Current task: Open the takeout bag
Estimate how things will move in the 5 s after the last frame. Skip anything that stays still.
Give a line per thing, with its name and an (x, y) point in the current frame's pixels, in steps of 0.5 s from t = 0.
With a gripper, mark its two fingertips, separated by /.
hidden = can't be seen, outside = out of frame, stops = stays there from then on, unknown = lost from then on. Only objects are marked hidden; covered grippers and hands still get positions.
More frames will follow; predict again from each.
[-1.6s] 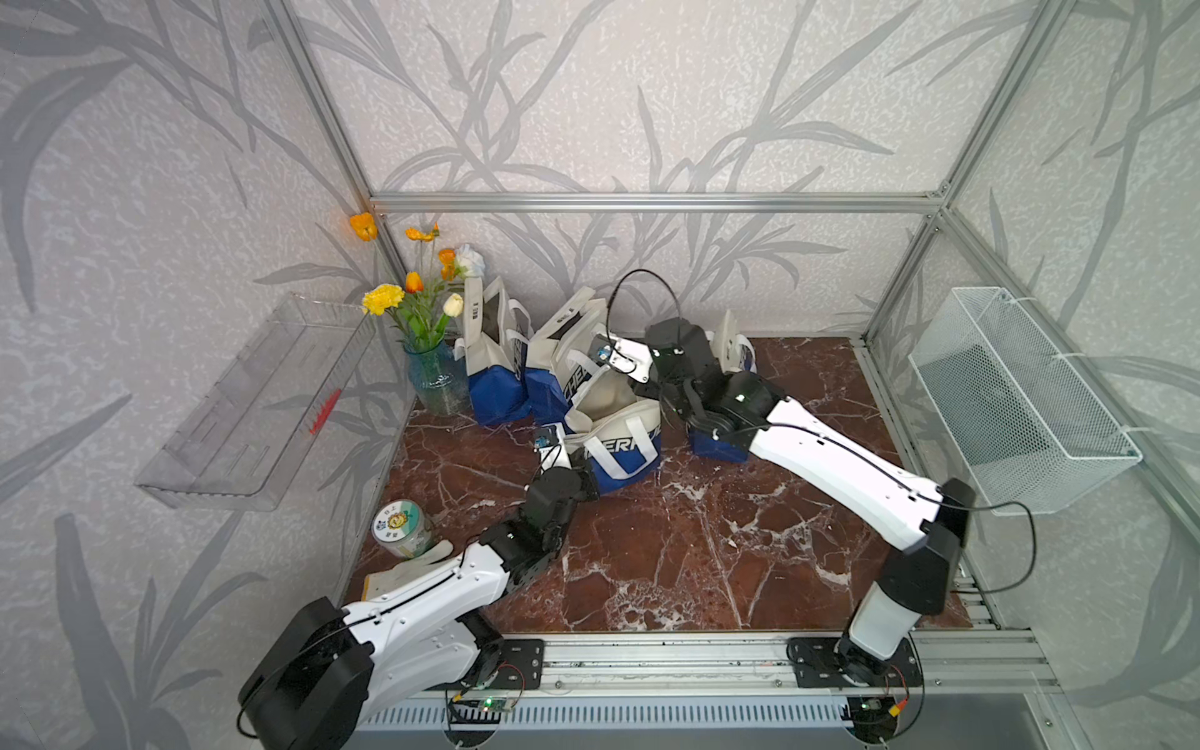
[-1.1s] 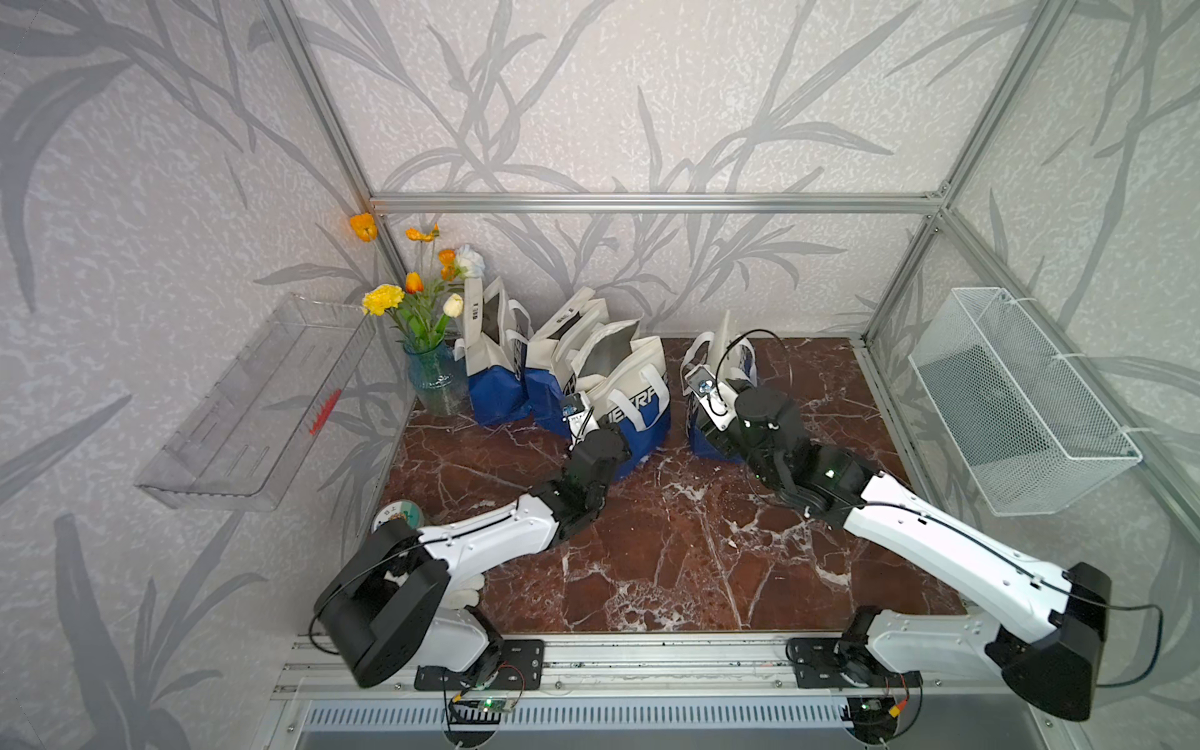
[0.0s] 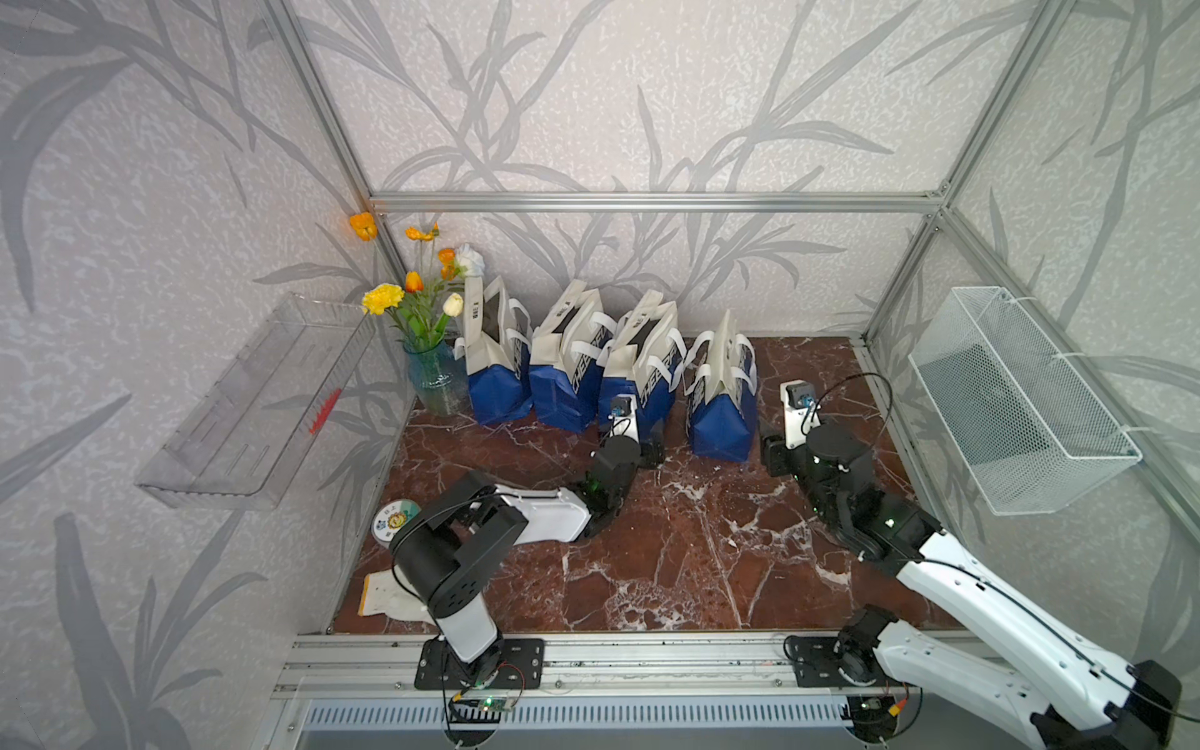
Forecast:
blue and white takeout bag: (722, 392) (722, 391) (722, 391) (719, 393) (707, 407) (694, 420) (685, 432) stops
left gripper: (611, 424)/(662, 442) (647, 420)/(693, 434) (684, 416)/(725, 426) (708, 415)/(745, 422) (687, 426)/(717, 430) (666, 437)/(690, 438) (649, 447)/(666, 445) stops
right gripper: (765, 435)/(819, 424) (777, 445)/(834, 439) (789, 455)/(849, 455) (792, 461)/(851, 463) (756, 453)/(802, 442) (720, 445)/(753, 422) (688, 440)/(708, 407) (670, 443)/(679, 411) (654, 437)/(665, 407) (648, 426)/(656, 403) (666, 402)/(675, 381)

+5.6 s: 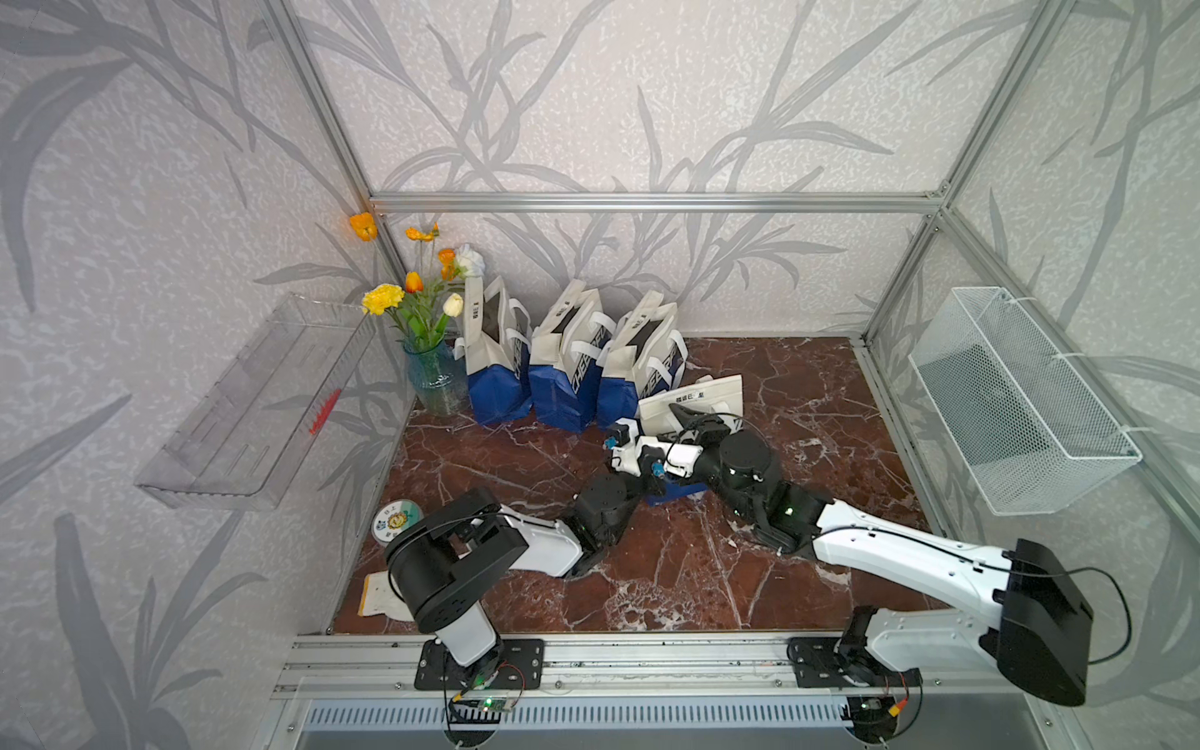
right gripper: (660, 437)/(673, 405) (648, 430)/(655, 400) (648, 419)/(660, 390) (647, 413)/(661, 386) (644, 407)/(655, 386) (654, 400)/(666, 381) (670, 394)/(684, 375) (673, 396)/(683, 380) (689, 399)/(702, 383) (705, 421)/(722, 399) (684, 421)/(699, 401)

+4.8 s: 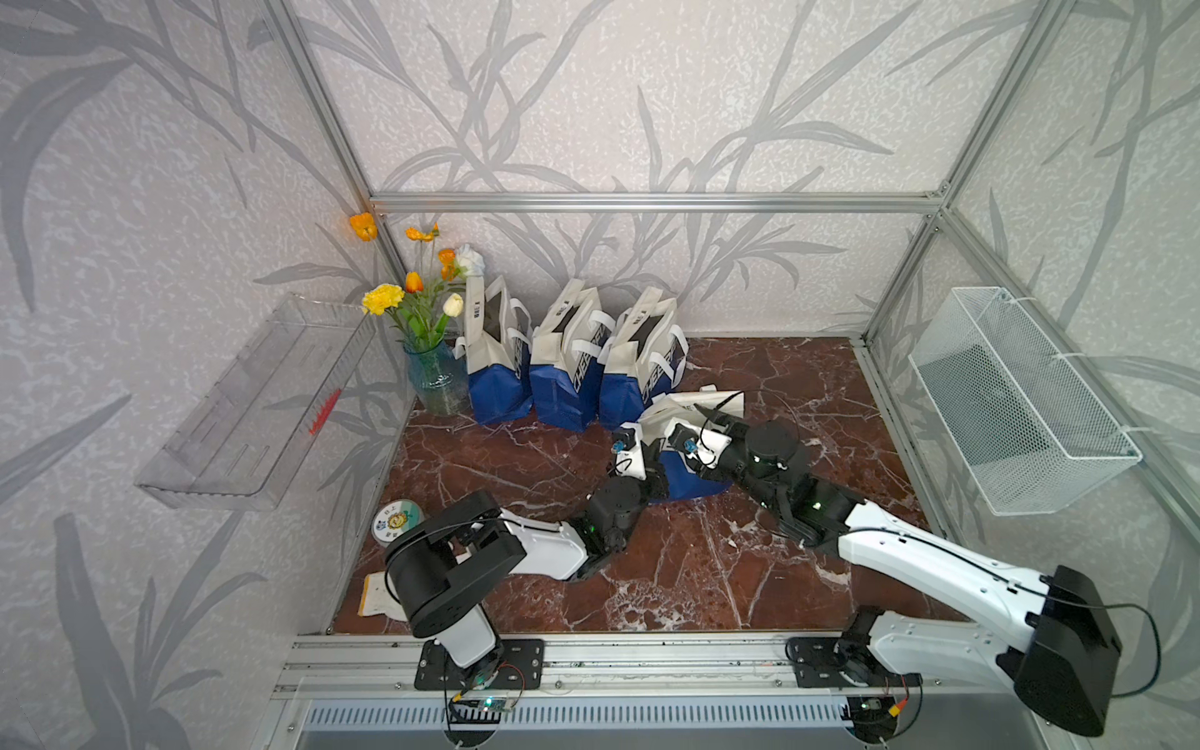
blue and white takeout bag: (690, 442) (690, 441) (691, 441) (694, 442) (686, 455) (682, 459) (683, 456) (687, 450) (698, 441) (700, 427) (712, 416)
right gripper: (688, 426)/(701, 405) (678, 414)/(695, 395) (674, 408)/(689, 391) (675, 405)/(686, 390) (709, 424)/(729, 402) (714, 438)/(734, 416) (701, 438)/(718, 417) (689, 426)/(706, 407) (686, 403)/(697, 389) (690, 384)/(699, 373) (729, 388)/(743, 375)

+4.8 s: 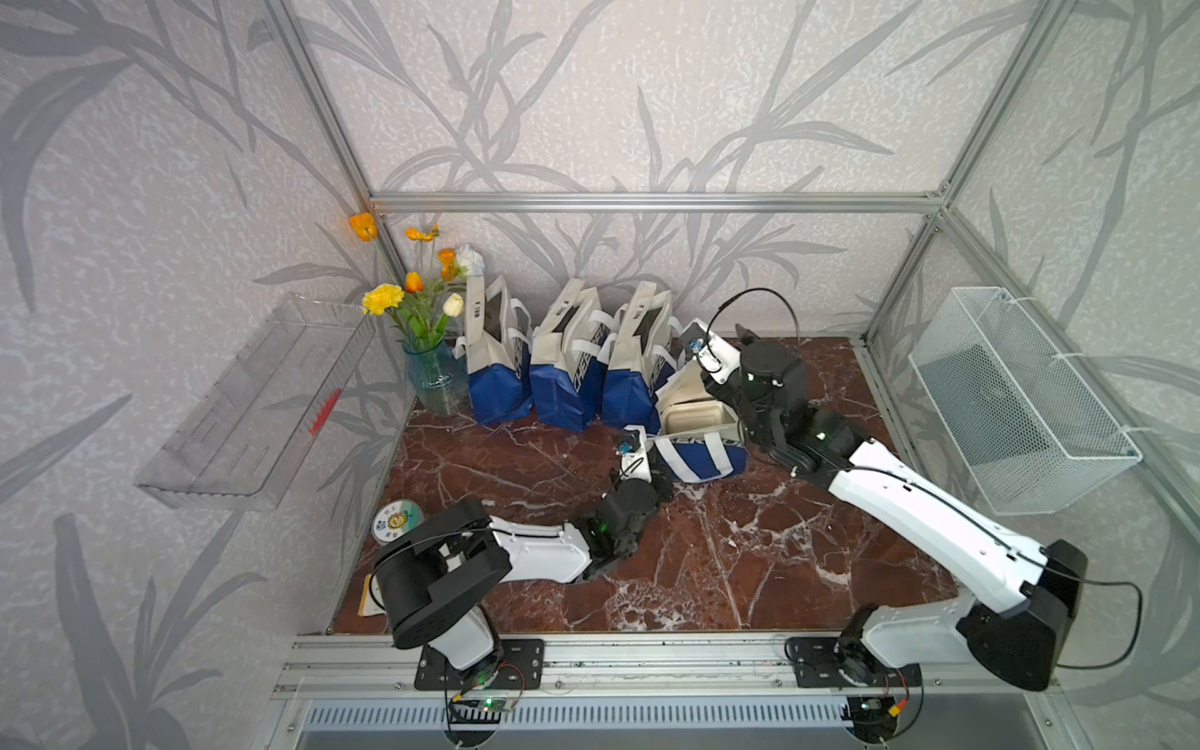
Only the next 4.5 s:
blue and white takeout bag: (703, 420) (726, 409) (746, 368) (746, 369) (736, 364) (723, 358) stops
left gripper: (656, 454)/(666, 456) (692, 439)/(701, 441) (721, 418)/(735, 419) (658, 452)/(707, 459) (586, 467)/(651, 474) (542, 478)/(613, 483) (511, 474)/(585, 472) (475, 456)/(547, 447) (446, 451)/(518, 436) (433, 454)/(506, 435)
right gripper: (705, 373)/(716, 362) (765, 411)/(782, 394) (768, 452)/(809, 430) (777, 425)/(797, 404) (772, 400)/(783, 378) (759, 384)/(770, 365) (755, 398)/(793, 386) (761, 426)/(820, 418) (764, 441)/(825, 433) (763, 444)/(825, 437)

